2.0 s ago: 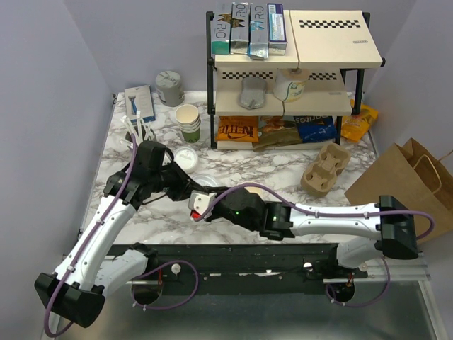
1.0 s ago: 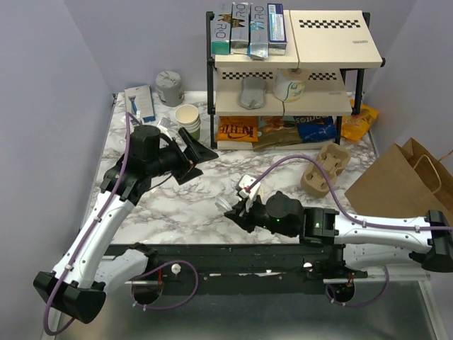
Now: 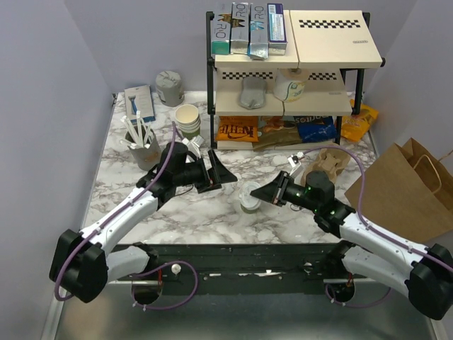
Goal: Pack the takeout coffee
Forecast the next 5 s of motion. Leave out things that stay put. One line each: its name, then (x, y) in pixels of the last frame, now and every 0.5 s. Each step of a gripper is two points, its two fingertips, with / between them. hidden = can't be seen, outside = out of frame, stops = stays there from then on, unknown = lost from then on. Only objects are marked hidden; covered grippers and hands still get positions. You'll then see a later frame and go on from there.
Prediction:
white cup lid: (250, 194) (253, 192) (256, 194) (258, 193) (259, 193) (258, 194) (255, 197) (251, 200) (248, 202) (246, 206) (245, 208)
green paper cup: (250, 200) (251, 200) (252, 202) (252, 202) (252, 202) (250, 203) (248, 203) (248, 204) (247, 207) (246, 210) (245, 212)
robot's left gripper: (223, 185)/(236, 178) (230, 187)/(244, 181) (238, 190)/(253, 186) (232, 193)/(249, 189) (231, 193)/(249, 191) (235, 194)/(253, 191) (239, 196)/(255, 193) (238, 198)/(253, 195) (239, 198)/(249, 196) (232, 204)/(247, 202) (234, 208)/(245, 204)
robot's right gripper: (252, 192)/(253, 193) (256, 190)/(257, 190) (259, 190)/(260, 191) (260, 190)/(262, 192) (263, 187)/(268, 189) (263, 190)/(268, 193) (260, 194)/(266, 197) (256, 195)/(263, 197) (254, 198)/(262, 200) (251, 201)/(259, 203) (249, 202)/(257, 203)

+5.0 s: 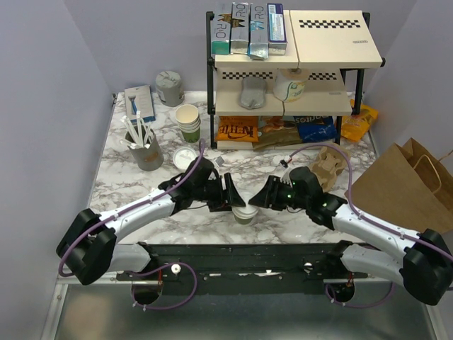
white cup lid: (245, 208) (245, 208) (245, 208) (244, 209) (243, 209) (242, 209) (241, 209) (242, 206) (241, 204) (239, 200) (236, 198)
green paper cup: (245, 212) (245, 212) (245, 212) (244, 212) (243, 212) (242, 212) (241, 212) (242, 211) (241, 208) (239, 204) (237, 202)
robot's right gripper: (250, 202)/(258, 203) (248, 202)/(257, 204) (252, 205)/(262, 208) (249, 205)/(256, 207) (250, 204)/(258, 205) (248, 201)/(261, 204) (245, 210)/(256, 214) (245, 211)/(253, 214) (247, 208)/(253, 211) (245, 201)/(251, 203) (244, 196)/(259, 199)

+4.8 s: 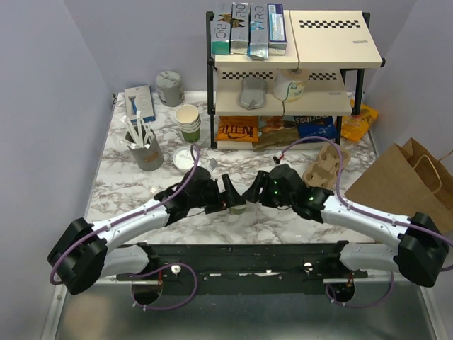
white cup lid: (236, 198) (236, 198) (236, 195) (236, 195) (236, 195) (233, 194) (230, 192) (229, 193) (228, 194) (227, 193) (218, 194)
green paper cup: (237, 202) (236, 202) (236, 200) (236, 200) (236, 200) (233, 199) (229, 198) (228, 198) (228, 198) (227, 198) (219, 198)
robot's left gripper: (228, 207)/(245, 201) (219, 199)/(238, 194) (218, 188)/(235, 183) (224, 192)/(237, 188) (225, 193)/(237, 189) (223, 194)/(233, 189) (213, 201)/(229, 193) (208, 195)/(226, 188) (212, 199)/(228, 191) (215, 200)/(228, 192) (211, 198)/(225, 190)
robot's right gripper: (244, 195)/(256, 198) (245, 197)/(261, 200) (240, 205)/(252, 209) (238, 201)/(246, 206) (239, 203)/(244, 207) (239, 201)/(244, 205) (242, 192)/(253, 197) (236, 187)/(249, 192) (234, 194)/(242, 197) (234, 193)/(238, 195) (229, 192)/(233, 193)

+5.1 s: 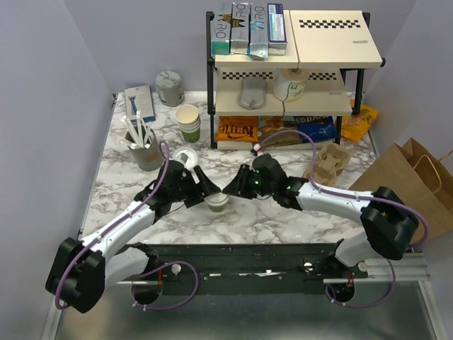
white cup lid: (217, 194) (192, 198) stops
green paper cup: (217, 198) (193, 202) stops
single cardboard cup carrier: (326, 169) (326, 169) (326, 169) (326, 169) (326, 169) (326, 169) (318, 170) (287, 185) (270, 195) stops
cardboard cup carrier stack: (325, 171) (325, 171) (325, 171) (325, 171) (325, 171) (325, 171) (317, 173) (287, 188) (271, 198) stops
robot's left gripper: (207, 198)/(220, 190) (181, 199)/(195, 189) (176, 201)/(192, 189) (162, 181)/(180, 169) (164, 182)/(183, 171) (163, 183)/(183, 173) (158, 183)/(178, 172) (171, 182)/(190, 175) (213, 194)/(234, 191) (237, 178)/(259, 175) (240, 178)/(262, 176)
robot's right gripper: (223, 191)/(228, 193) (197, 193)/(202, 194) (192, 188)/(208, 189) (271, 165)/(289, 175) (323, 178)/(341, 194) (322, 180)/(336, 192) (322, 184)/(326, 188) (290, 204)/(294, 205) (274, 213)/(290, 213) (283, 188)/(296, 192) (279, 181)/(289, 184)

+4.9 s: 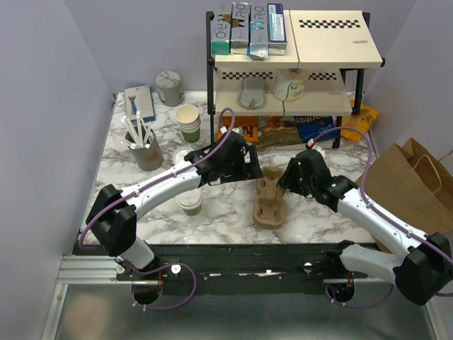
robot's left gripper: (240, 178)/(262, 176) (240, 178)/(262, 175) (243, 179)/(265, 176) (245, 180)/(266, 177) (245, 179)/(267, 177) (245, 179)/(267, 177) (246, 181)/(267, 179) (249, 185)/(268, 183) (253, 178)/(268, 177) (260, 179)/(262, 179) (261, 174)/(262, 174)
robot's right gripper: (280, 181)/(291, 185) (279, 181)/(289, 185) (281, 181)/(291, 184) (282, 179)/(291, 182) (283, 181)/(289, 183) (287, 180)/(287, 180) (288, 173)/(288, 173) (288, 170)/(288, 170) (285, 171)/(285, 171) (285, 172)/(285, 172) (284, 169)/(302, 176)

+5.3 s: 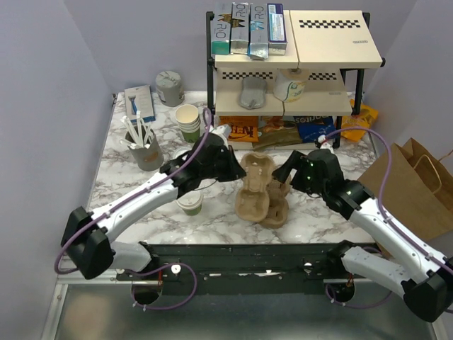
single cardboard cup carrier: (255, 187) (232, 178) (231, 179) (232, 182) (233, 183) (237, 188) (243, 202) (243, 208) stops
cardboard cup carrier stack: (273, 198) (273, 198) (273, 197) (273, 195) (281, 194) (303, 187) (320, 182) (320, 182) (321, 181) stops
robot's left gripper: (244, 172)/(244, 172) (219, 167)/(219, 167) (220, 168)/(220, 168) (222, 171)/(222, 171) (222, 170)/(222, 170) (226, 174)/(226, 174) (237, 191)/(238, 191) (227, 193)/(247, 190) (202, 155)/(225, 151) (142, 188)/(166, 175) (134, 198)/(155, 183)
robot's right gripper: (277, 172)/(294, 180) (274, 185)/(292, 189) (277, 198)/(290, 202) (279, 200)/(288, 202) (283, 206)/(285, 207) (308, 200)/(311, 202) (317, 186)/(331, 196) (307, 173)/(325, 178) (244, 208)/(256, 189) (200, 213)/(197, 188) (193, 217)/(187, 195)

